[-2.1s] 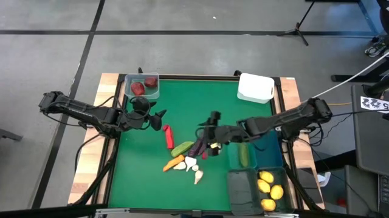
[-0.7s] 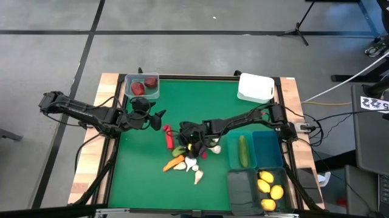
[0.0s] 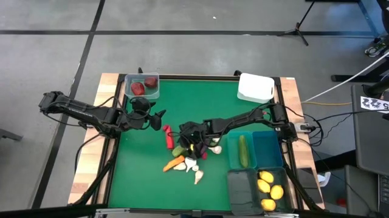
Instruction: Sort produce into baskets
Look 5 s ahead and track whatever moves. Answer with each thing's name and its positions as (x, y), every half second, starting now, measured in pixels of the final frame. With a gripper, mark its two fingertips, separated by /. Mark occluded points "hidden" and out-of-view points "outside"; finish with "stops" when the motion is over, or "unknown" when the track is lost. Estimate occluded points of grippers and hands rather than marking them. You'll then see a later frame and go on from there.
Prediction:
light green cucumber: (182, 148) (182, 148) (182, 148) (181, 140) (207, 132) (234, 131) (245, 145) (242, 150) (239, 148) stops
small red berry: (204, 155) (206, 157) (213, 161) stops
robot's left gripper: (155, 103)/(165, 110) (155, 103)/(165, 110) (155, 103)/(165, 110) (155, 103)/(165, 110) (145, 98)/(155, 103) (140, 100)/(150, 104) stops
robot's right gripper: (181, 154)/(177, 144) (185, 152)/(182, 143) (185, 150)/(183, 143) (184, 143)/(182, 137) (209, 135)/(207, 128) (238, 134)/(236, 126) (251, 138)/(246, 135) (245, 147)/(239, 145) (242, 147)/(236, 147) stops

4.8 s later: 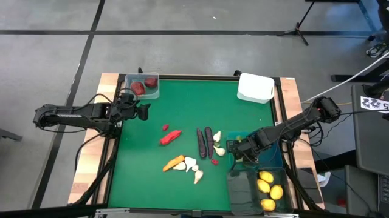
dark purple eggplant: (201, 143) (201, 143) (201, 143) (201, 143) (201, 143) (201, 143) (201, 143) (197, 144) (187, 140) (182, 137) (182, 136)
robot's right gripper: (241, 149)/(235, 148) (240, 150)/(234, 149) (238, 148)/(231, 146) (239, 146)/(228, 142) (224, 143)/(215, 136) (208, 143)/(199, 139) (204, 146)/(194, 144) (203, 149)/(194, 148) (199, 148)/(191, 146) (191, 148)/(185, 141) (188, 138)/(183, 130)

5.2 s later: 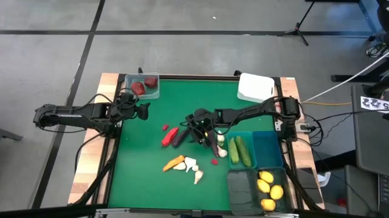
dark purple eggplant: (182, 136) (183, 136) (185, 135) (186, 135) (196, 142) (225, 163) (241, 176) (245, 182) (246, 185) (243, 187) (241, 188)
robot's right gripper: (188, 142)/(183, 134) (186, 143)/(181, 135) (188, 143)/(184, 137) (187, 140)/(183, 135) (193, 143)/(189, 139) (231, 163)/(226, 159) (251, 183)/(244, 179) (251, 191)/(244, 189) (245, 196)/(238, 195) (248, 190)/(242, 187) (243, 193)/(236, 189)

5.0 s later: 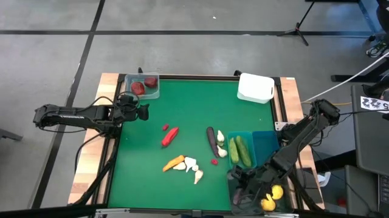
robot's right gripper: (243, 193)/(236, 189) (244, 195)/(238, 191) (245, 194)/(240, 189) (247, 195)/(241, 190) (248, 196)/(241, 190) (246, 199)/(236, 190) (220, 162)/(219, 151) (204, 126)/(210, 118) (208, 133)/(214, 126) (208, 138)/(213, 130) (211, 141)/(215, 132)

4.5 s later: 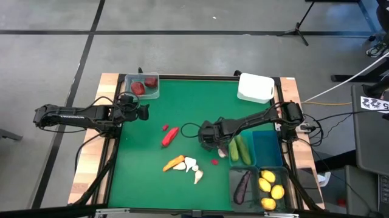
slender purple eggplant: (218, 142) (219, 141) (219, 141) (218, 139) (218, 141) (232, 161) (245, 173) (248, 180) (251, 187) (249, 187) (246, 185)
robot's right gripper: (208, 138)/(213, 130) (211, 141)/(215, 132) (213, 142)/(218, 134) (214, 140)/(216, 136) (204, 140)/(205, 134) (232, 164)/(231, 156) (239, 172)/(243, 168) (242, 186)/(247, 184) (250, 187)/(255, 184) (247, 184)/(251, 180) (242, 183)/(246, 179)

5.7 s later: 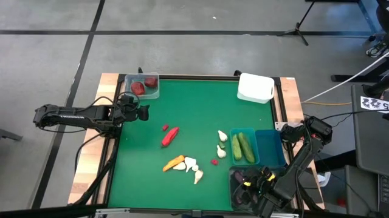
robot's right gripper: (241, 184)/(247, 177) (241, 177)/(246, 168) (228, 134)/(232, 124) (222, 129)/(226, 121) (217, 137)/(220, 129) (220, 138)/(223, 128) (223, 139)/(225, 130) (223, 136)/(225, 129) (221, 132)/(222, 127) (229, 103)/(232, 98) (247, 80)/(252, 78)

